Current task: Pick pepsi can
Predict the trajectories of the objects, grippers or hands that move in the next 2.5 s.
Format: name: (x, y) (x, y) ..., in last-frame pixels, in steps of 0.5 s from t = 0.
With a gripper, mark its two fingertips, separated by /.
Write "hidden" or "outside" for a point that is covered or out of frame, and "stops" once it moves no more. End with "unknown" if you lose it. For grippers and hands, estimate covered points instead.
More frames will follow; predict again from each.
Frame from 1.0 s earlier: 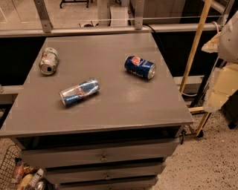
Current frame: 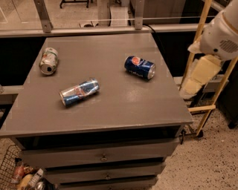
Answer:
robot gripper: (184, 96)/(189, 50) (154, 84)/(164, 47) (140, 79)/(153, 47) (133, 78)/(147, 51) (132, 80)/(143, 58) (133, 74)/(141, 60)

